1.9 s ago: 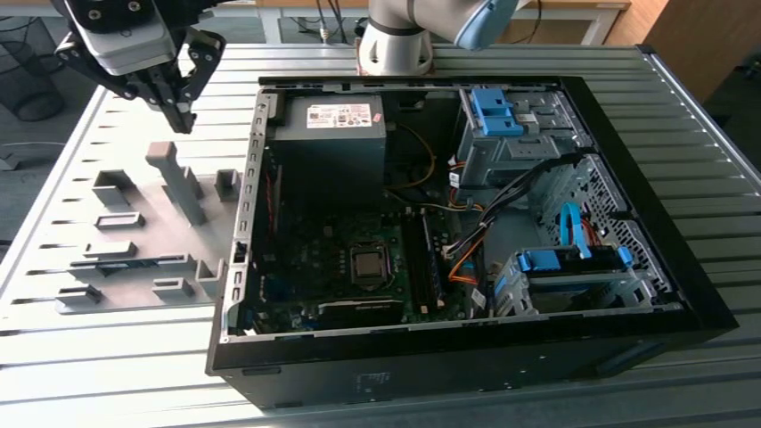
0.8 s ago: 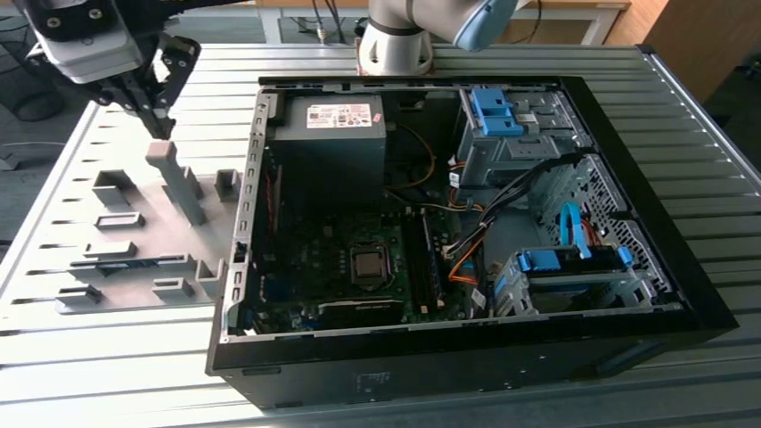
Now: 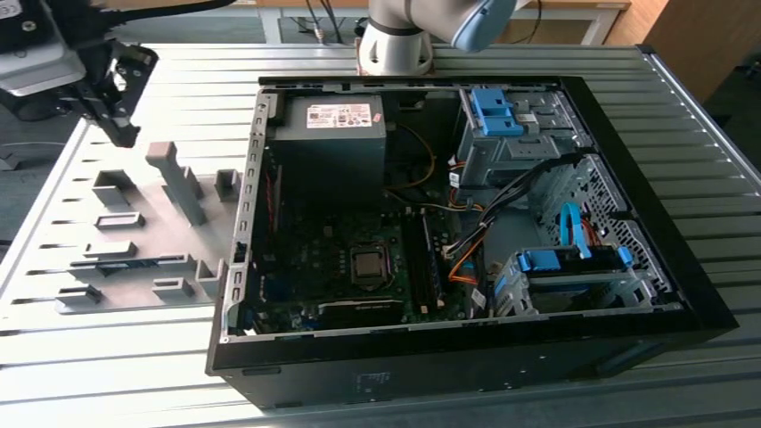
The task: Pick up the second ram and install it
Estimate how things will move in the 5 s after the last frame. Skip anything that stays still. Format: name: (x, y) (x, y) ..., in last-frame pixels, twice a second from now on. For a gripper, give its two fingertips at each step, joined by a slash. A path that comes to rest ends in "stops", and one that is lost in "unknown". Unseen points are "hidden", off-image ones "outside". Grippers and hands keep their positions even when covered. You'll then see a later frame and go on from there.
gripper: (131, 144)/(131, 144) (107, 145)/(107, 145) (83, 146)/(82, 146) (61, 147)/(61, 147) stops

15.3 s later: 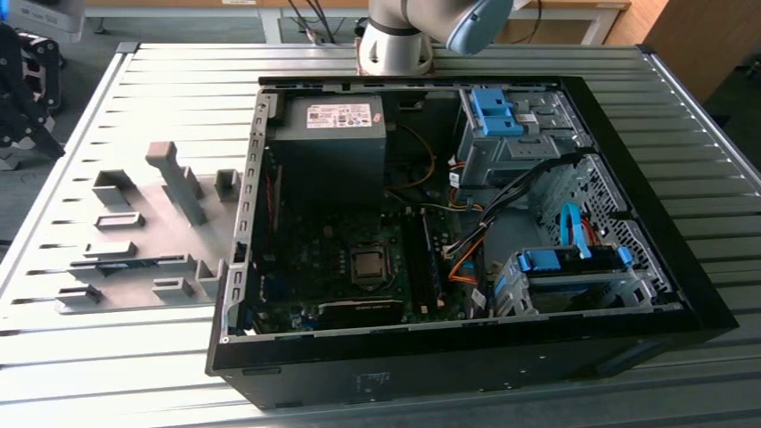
gripper: (54, 156)/(54, 156) (55, 162)/(55, 162) (57, 166)/(57, 167) (61, 168)/(56, 174) (62, 170)/(55, 181) (64, 174)/(58, 185) (65, 178)/(59, 189) (65, 183)/(60, 194) (69, 189)/(63, 200) stops

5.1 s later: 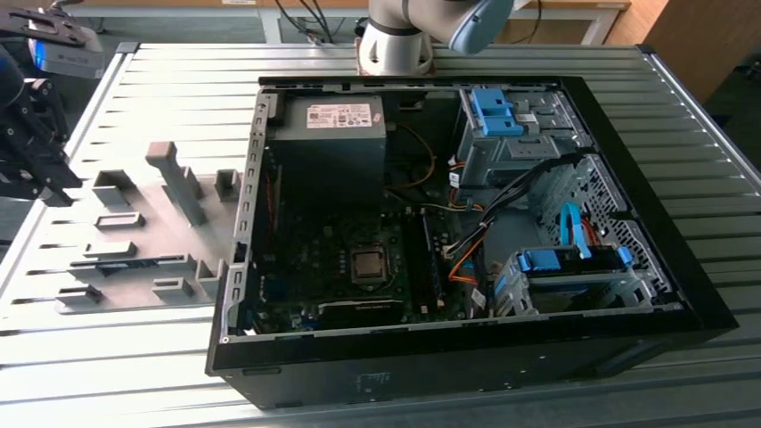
gripper: (72, 188)/(64, 205) (75, 196)/(67, 213) (79, 203)/(71, 220) (82, 210)/(74, 227) (86, 216)/(79, 233) (90, 221)/(83, 237) (93, 226)/(86, 243) (97, 232)/(90, 248) (100, 235)/(94, 251) (104, 239)/(98, 255) (108, 243)/(102, 259)

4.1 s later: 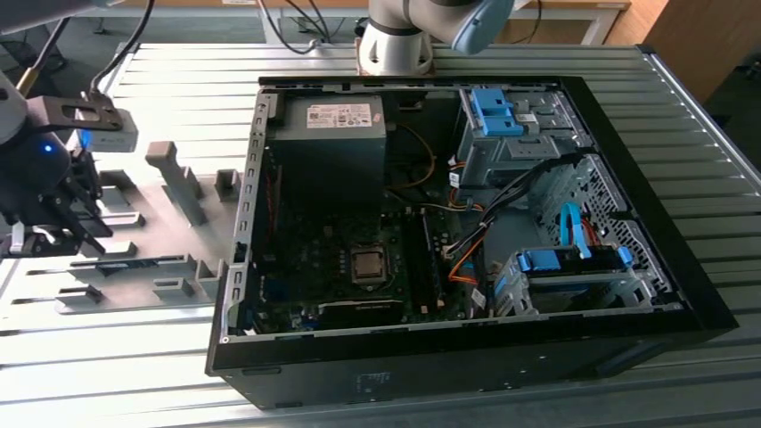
gripper: (101, 236)/(95, 252) (105, 240)/(99, 256) (109, 243)/(103, 260) (111, 246)/(105, 262) (113, 247)/(107, 263) (116, 251)/(111, 266) (118, 253)/(113, 269) (120, 253)/(115, 269) stops

